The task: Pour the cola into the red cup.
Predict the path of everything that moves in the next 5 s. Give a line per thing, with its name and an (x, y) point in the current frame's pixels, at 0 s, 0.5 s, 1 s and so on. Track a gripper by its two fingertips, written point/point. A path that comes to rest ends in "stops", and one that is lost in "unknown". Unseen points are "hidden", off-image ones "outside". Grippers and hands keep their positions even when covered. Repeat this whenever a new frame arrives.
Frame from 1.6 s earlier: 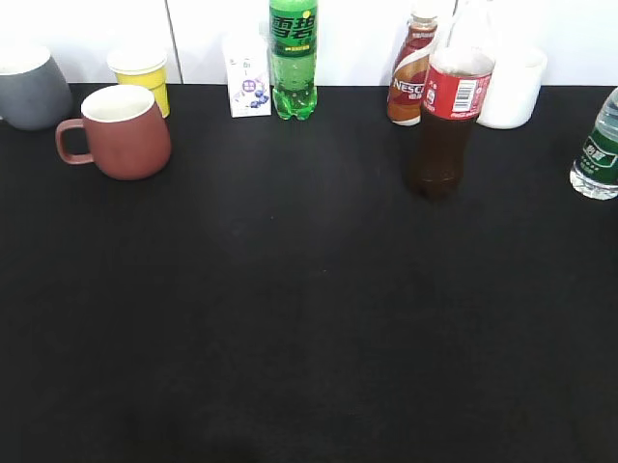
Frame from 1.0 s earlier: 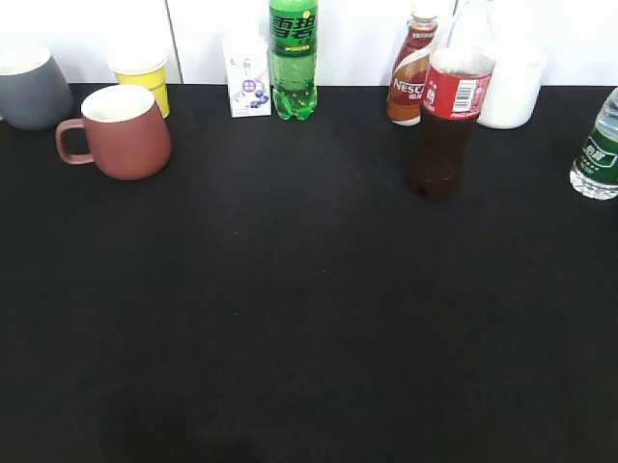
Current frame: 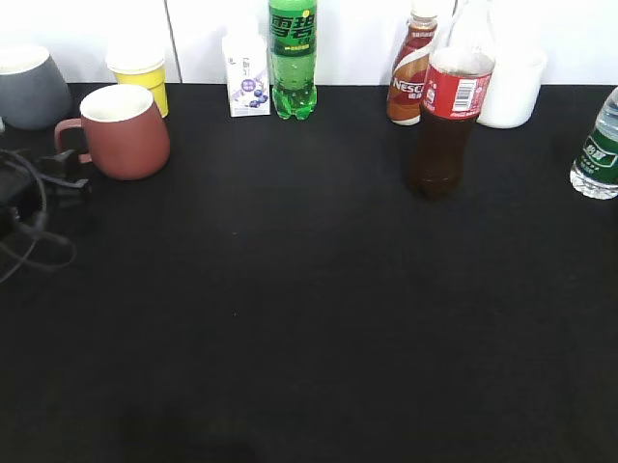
red mug: (122, 132) (125, 138) (128, 143) (157, 159) (173, 144) (174, 142) (173, 143) (173, 143) (190, 149) (302, 156) (374, 104)
cola bottle with red label: (452, 99) (452, 99) (452, 99) (452, 99) (452, 99) (452, 99) (452, 99) (452, 99) (458, 84) (491, 15) (507, 5)
robot's left gripper: (31, 163)/(70, 161) (41, 149)/(80, 148) (81, 126)/(86, 127) (123, 133)/(126, 134) (144, 110)/(148, 112) (139, 106)/(143, 108) (139, 106)/(143, 108) (139, 106)/(143, 108) (139, 107)/(144, 109) (295, 95)/(299, 100) (331, 55)/(336, 58)
robot's right gripper: outside outside outside outside outside (567, 125)/outside (446, 102)/(499, 92) (422, 84)/(468, 74) (421, 87)/(455, 79) outside (455, 4)/outside

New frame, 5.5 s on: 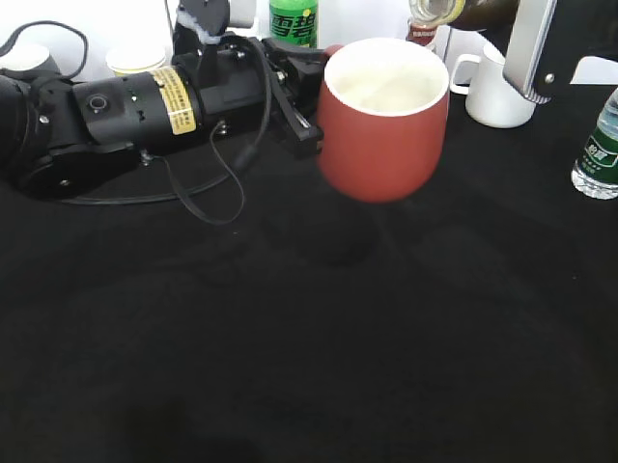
red mug: (383, 120) (392, 117) (391, 120) (389, 132) (369, 139) (292, 132) (214, 125) (169, 128) (167, 144) stops
cola bottle with red label: (529, 8) (533, 10) (533, 12) (533, 10) (527, 11) (504, 16) (480, 22) (467, 25) (467, 25) (471, 49) (476, 73)
robot's left gripper: (344, 65)/(349, 69) (352, 65)/(357, 68) (349, 67)/(354, 71) (346, 76)/(351, 80) (350, 85)/(355, 89) (294, 58)/(299, 61) (144, 67)/(149, 69) (130, 122)/(134, 123) (115, 139)/(137, 143) (67, 114)/(94, 122) (67, 106)/(93, 115)
robot's right gripper: (463, 4)/outside (465, 3)/outside (467, 2)/outside (467, 2)/outside (467, 1)/outside outside outside outside outside (448, 62)/(485, 55) (444, 88)/(496, 78)

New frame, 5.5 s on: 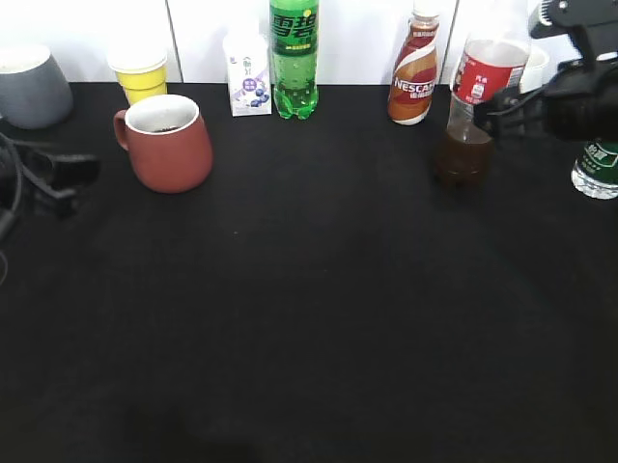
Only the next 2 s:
robot's left gripper: (64, 160)/(92, 167) outside/(16, 202) outside outside outside
robot's right gripper: (481, 115)/(538, 103) (552, 87)/outside outside outside outside

